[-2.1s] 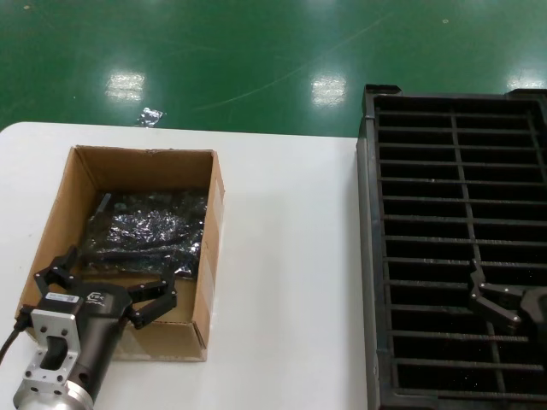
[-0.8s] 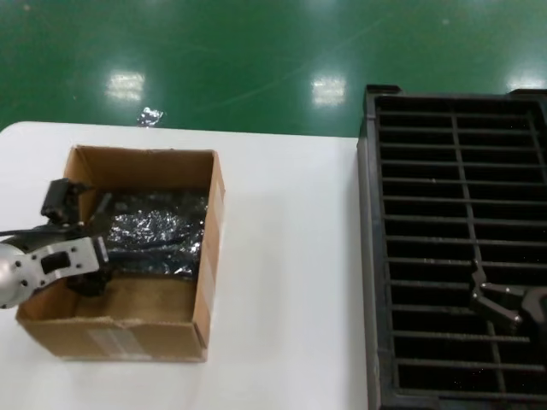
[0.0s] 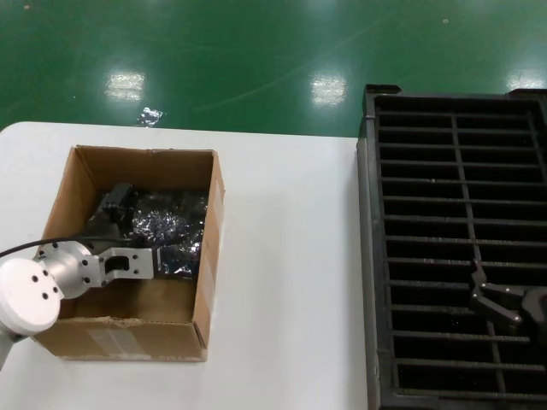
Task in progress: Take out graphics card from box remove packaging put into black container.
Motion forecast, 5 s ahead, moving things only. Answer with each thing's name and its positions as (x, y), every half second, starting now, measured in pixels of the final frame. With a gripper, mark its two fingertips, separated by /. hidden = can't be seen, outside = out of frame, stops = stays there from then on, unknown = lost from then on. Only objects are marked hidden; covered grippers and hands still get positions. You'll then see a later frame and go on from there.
graphics card: (150, 225) (150, 225) (152, 226) (150, 208) (148, 190) (165, 191) (196, 204) (220, 215) stops
translucent anti-static bag: (147, 224) (147, 224) (150, 224) (150, 206) (150, 187) (168, 189) (200, 203) (225, 214) stops
robot's left gripper: (143, 192)/(150, 256) (145, 201)/(148, 241) (145, 217)/(146, 233) (145, 218)/(145, 223) (133, 173)/(133, 177) (114, 129)/(115, 134) (173, 178)/(174, 183) (199, 195)/(200, 200) stops
robot's right gripper: (479, 262)/outside (479, 262)/outside (479, 262)/outside (479, 262)/outside (479, 262)/outside (479, 262)/outside (479, 262)/outside (479, 261)/outside (427, 196)/(523, 185) (366, 161)/(456, 133) (352, 156)/(417, 122)

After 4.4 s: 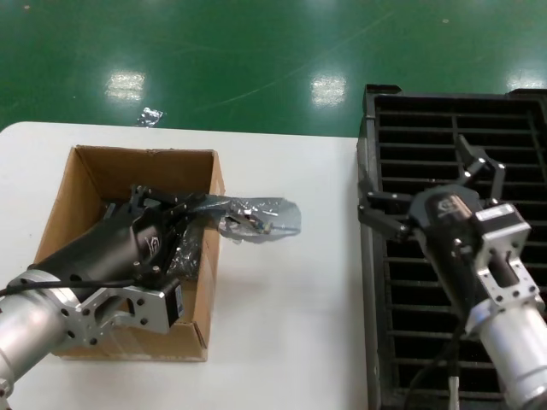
robot's right gripper: (368, 168)/(462, 143) (359, 151)/(430, 118) (346, 178)/(379, 155) (291, 211)/(300, 200) (273, 218)/(276, 213) (318, 221)/(321, 217) (295, 230)/(298, 224) (267, 227)/(269, 222) (244, 233)/(246, 229) (254, 252)/(256, 242) (246, 246)/(258, 211)

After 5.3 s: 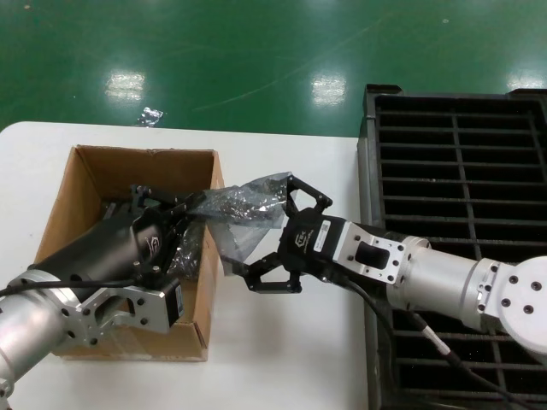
robot's right gripper: (231, 238)/(245, 203) (233, 266)/(264, 193) (237, 269)/(265, 208) (239, 253)/(258, 214) (257, 242)/(263, 232) (240, 233)/(242, 228) (234, 222)/(237, 216) (237, 223)/(245, 208) (239, 217)/(242, 210) (241, 215)/(246, 205) (243, 209)/(253, 188)

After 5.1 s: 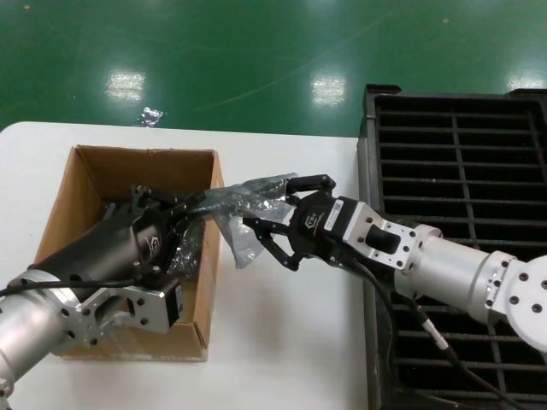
graphics card: (220, 208) (219, 214) (219, 218) (223, 217) (236, 207) (280, 178) (323, 149) (387, 142) (424, 179) (414, 214) (429, 231)
translucent anti-static bag: (224, 212) (221, 211) (222, 207) (227, 204) (227, 205) (230, 200) (233, 196) (226, 198) stops
robot's right gripper: (241, 208)/(250, 189) (226, 214)/(230, 205) (229, 217)/(233, 208) (250, 206)/(254, 197) (249, 198)/(254, 189) (284, 175)/(289, 166) (353, 135)/(360, 124) (421, 118)/(428, 105) (447, 162)/(452, 151) (415, 196)/(418, 185) (431, 226)/(434, 215)

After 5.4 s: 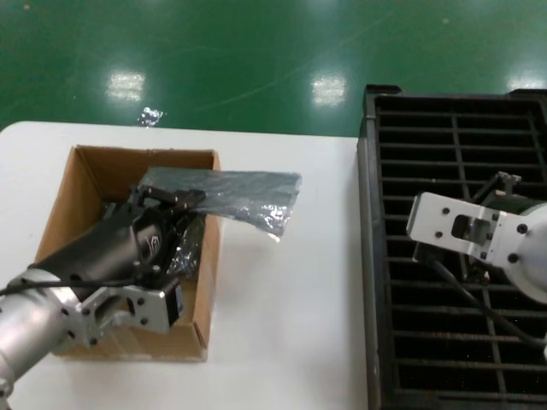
graphics card: (448, 242) (437, 247) (434, 252) (435, 255) (437, 254) (438, 255) (443, 254) (447, 252) (446, 247) (449, 246) (450, 240)
robot's right gripper: (459, 228)/(462, 218) (450, 232)/(454, 222) (439, 242)/(443, 233) (453, 250)/(457, 240) (455, 246)/(459, 236) (455, 256)/(458, 246) (457, 258)/(461, 248) (470, 254)/(473, 244) (460, 247)/(463, 237) (464, 244)/(467, 234) (471, 238)/(473, 227)

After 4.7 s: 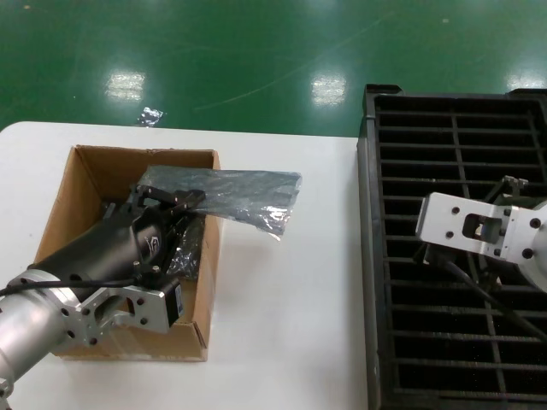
graphics card: (454, 241) (448, 240) (445, 245) (445, 250) (447, 251) (452, 252) (451, 252) (447, 253) (445, 255) (452, 253) (465, 251)
robot's right gripper: (468, 239)/(471, 228) (464, 235)/(466, 224) (449, 236)/(451, 226) (451, 244)/(453, 233) (453, 247)/(455, 237) (464, 249)/(466, 239) (470, 247)/(472, 237) (454, 248)/(456, 237) (454, 254)/(455, 243) (468, 251)/(470, 241) (484, 240)/(486, 229)

